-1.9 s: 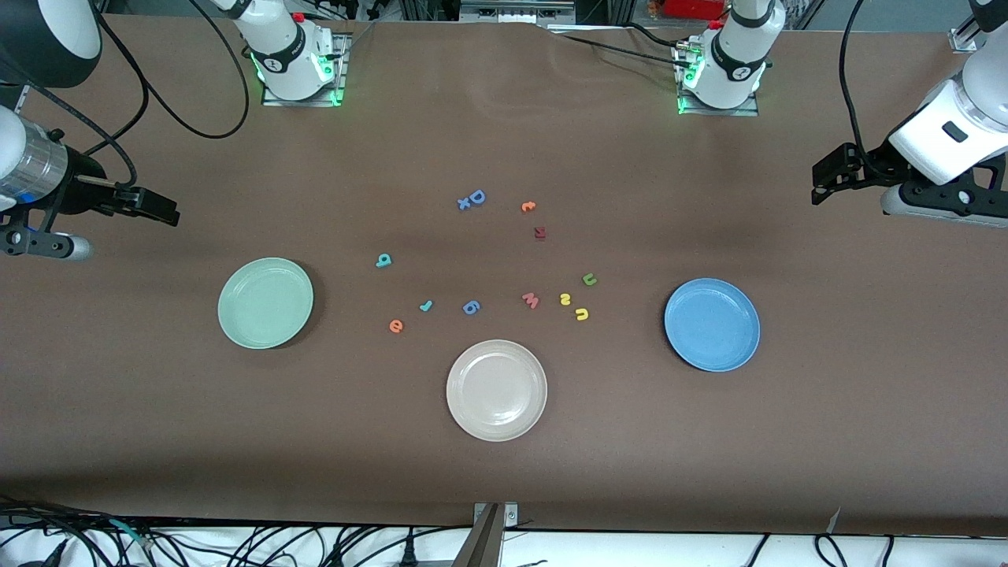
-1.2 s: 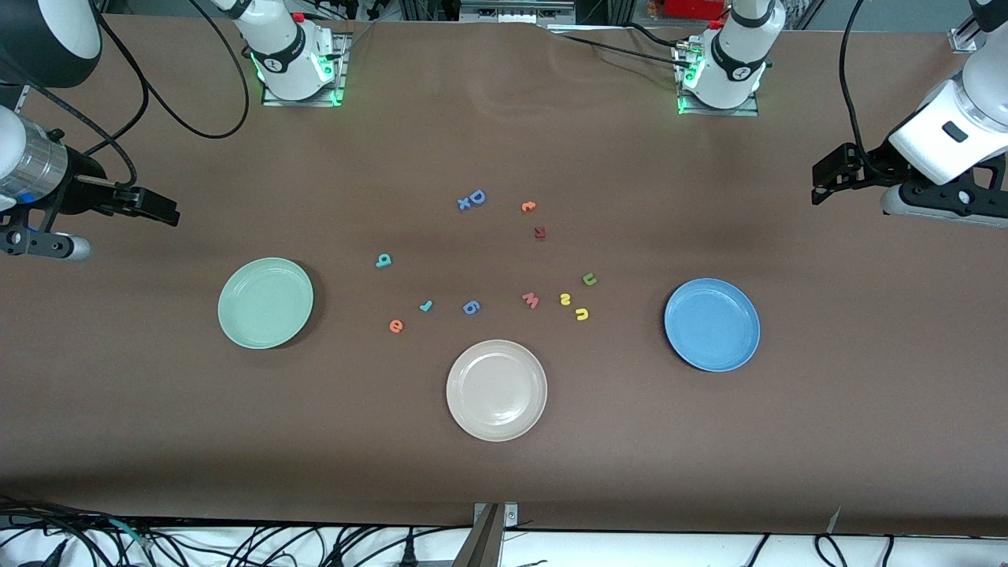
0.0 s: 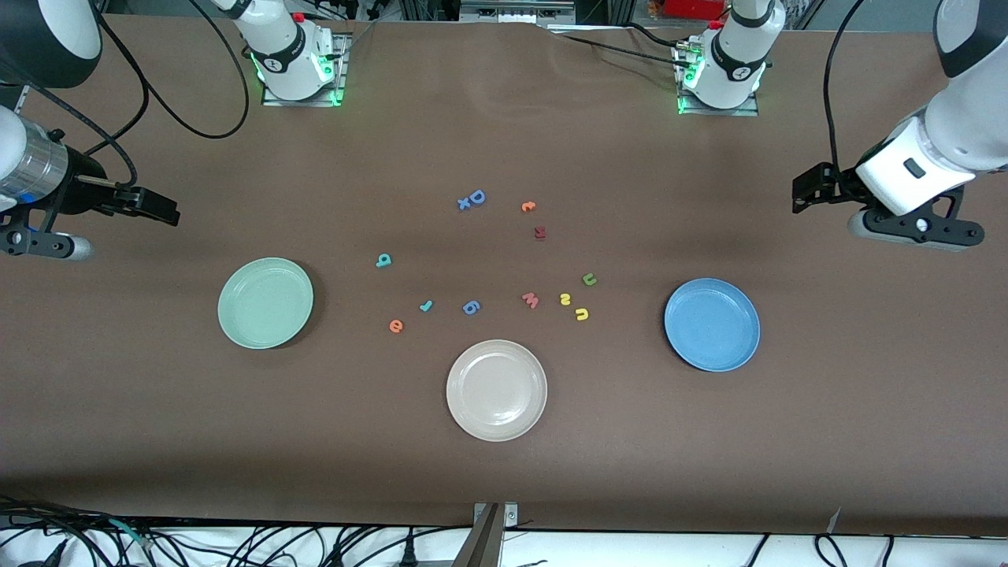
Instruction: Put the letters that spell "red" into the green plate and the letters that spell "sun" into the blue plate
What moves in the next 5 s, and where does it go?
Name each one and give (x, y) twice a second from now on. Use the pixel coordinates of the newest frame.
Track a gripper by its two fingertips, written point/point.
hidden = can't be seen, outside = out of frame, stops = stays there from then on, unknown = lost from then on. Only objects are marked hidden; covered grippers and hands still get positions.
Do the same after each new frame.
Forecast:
robot's left gripper: (796, 207)/(857, 217) (717, 220)/(771, 236) (631, 273)/(678, 292) (570, 281)/(609, 302) (571, 272)/(607, 292) (575, 269)/(607, 286) (580, 275)/(593, 283) (583, 275)/(595, 281) (641, 295)/(653, 302) (692, 312)/(705, 320) (702, 313)/(715, 321)
robot's right gripper: (117, 210)/(175, 220) (126, 210)/(183, 218) (167, 227)/(222, 232) (221, 253)/(270, 262) (302, 275)/(343, 293) (332, 267)/(368, 286) (348, 267)/(381, 289) (364, 264)/(394, 287) (370, 260)/(398, 284) (377, 249)/(404, 274) (378, 249)/(402, 272)

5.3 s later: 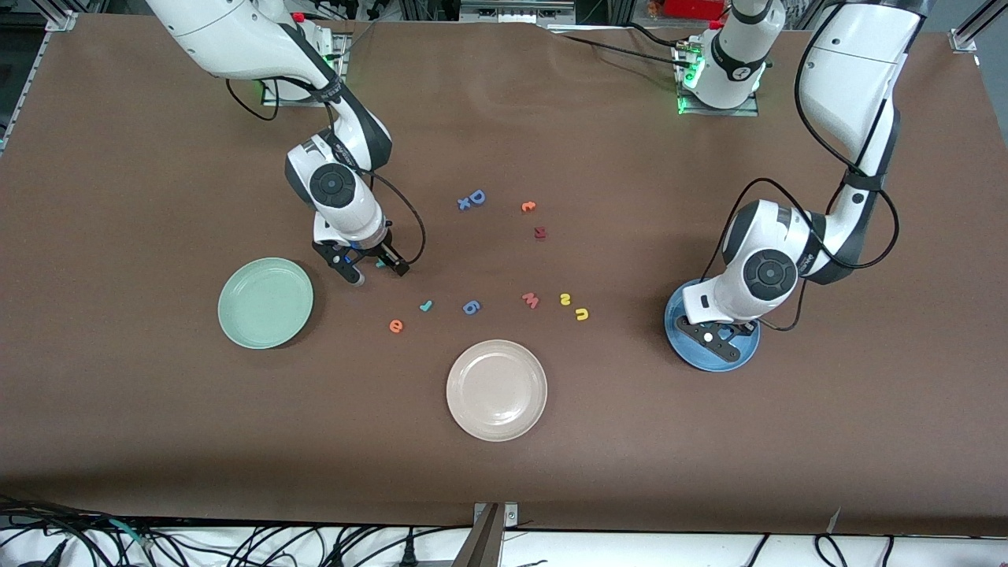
teal letter d: (383, 260) (383, 260) hidden hidden hidden hidden hidden hidden (279, 298) stops
robot's left gripper: (699, 312)/(717, 324) (676, 310)/(712, 336) (631, 301)/(671, 322) (595, 279)/(638, 286) (574, 271)/(617, 270) (549, 280)/(590, 281) (553, 289)/(589, 291) (552, 297)/(584, 298) (557, 301)/(572, 301) stops
robot's right gripper: (376, 248)/(399, 270) (381, 255)/(394, 267) (377, 257)/(391, 268) (376, 259)/(388, 269) (378, 261)/(386, 268) (371, 261)/(380, 268) (322, 270)/(332, 276) (263, 281)/(275, 285) (248, 284)/(279, 294) (275, 287)/(310, 302) (326, 307)/(359, 326)

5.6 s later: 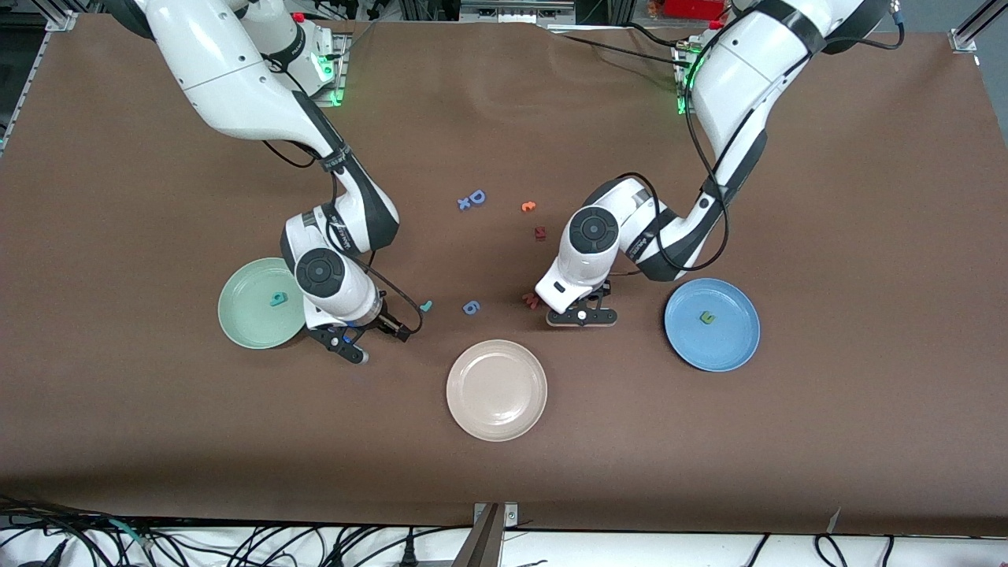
robot's left gripper: (567, 299)/(576, 299) (608, 304)/(619, 305) (677, 325)/(688, 326) (690, 326)/(700, 326) (677, 324)/(709, 327) (636, 317)/(680, 318) (580, 304)/(623, 305) (566, 311)/(607, 312) (568, 312)/(604, 313) (572, 313)/(600, 313) (579, 315)/(591, 316)
robot's right gripper: (368, 314)/(400, 334) (373, 315)/(402, 333) (378, 320)/(400, 333) (383, 321)/(400, 332) (386, 321)/(402, 330) (391, 323)/(401, 329) (386, 321)/(396, 327) (320, 315)/(332, 320) (263, 299)/(281, 305) (276, 296)/(317, 311) (344, 299)/(381, 318)

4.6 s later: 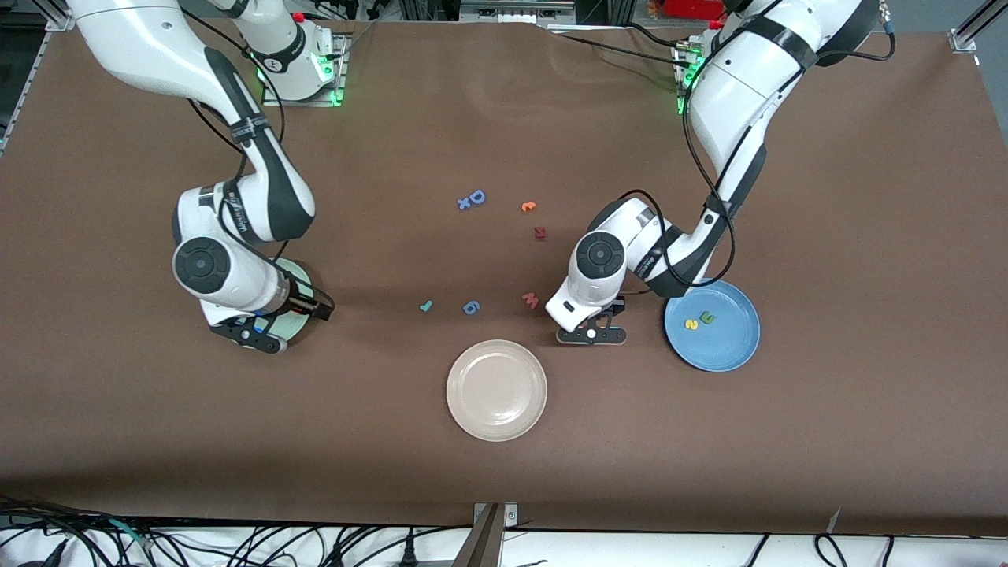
robot's left gripper: (572, 313)/(598, 313) (579, 316)/(591, 317) (625, 338)/(638, 339) (702, 348)/(716, 348) (714, 338)/(727, 338) (707, 342)/(747, 342) (724, 336)/(774, 334) (755, 301)/(811, 302) (770, 276)/(828, 295) (792, 231)/(847, 257) (799, 218)/(857, 229)
robot's right gripper: (281, 296)/(321, 312) (351, 301)/(387, 321) (388, 312)/(422, 334) (406, 303)/(438, 325) (411, 304)/(437, 322) (423, 304)/(440, 316) (428, 307)/(436, 313) (427, 308)/(433, 313) (405, 308)/(411, 312) (329, 299)/(337, 302) (255, 283)/(264, 285)

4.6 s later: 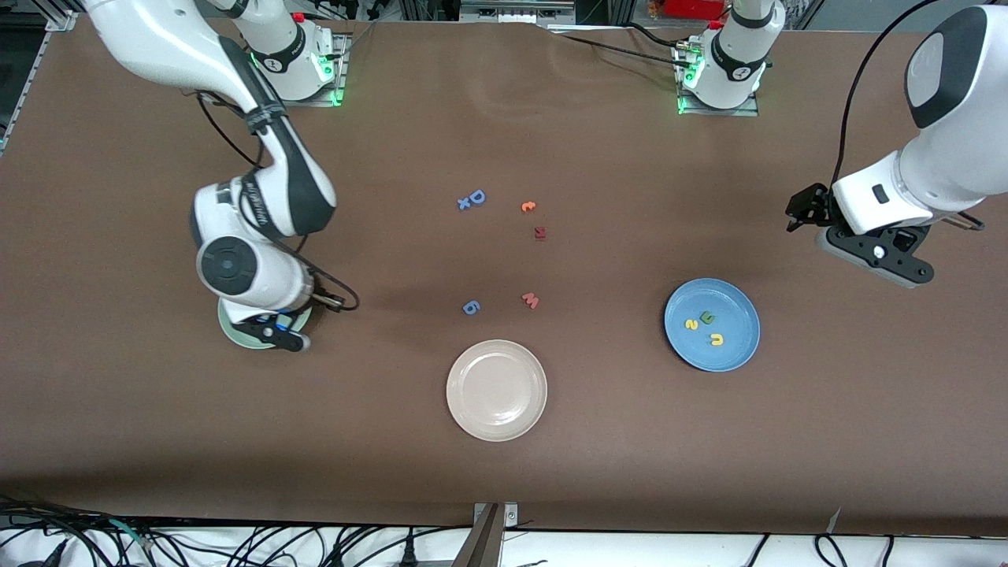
robot's left gripper: (792, 227)/(848, 252) (797, 219)/(855, 228) (809, 223)/(869, 230) (813, 224)/(873, 229) (806, 224)/(866, 226) (819, 221)/(881, 219) (811, 220)/(872, 216) (813, 216)/(873, 212) (810, 214)/(869, 210) (818, 214)/(877, 206) (818, 212)/(877, 207)
robot's right gripper: (319, 297)/(327, 300) (253, 283)/(263, 285) (239, 283)/(278, 292) (252, 277)/(296, 290) (219, 251)/(268, 264) (154, 220)/(209, 229) (126, 187)/(184, 195) (105, 196)/(162, 201) (105, 202)/(163, 206) (103, 211)/(162, 213) (103, 212)/(162, 213)

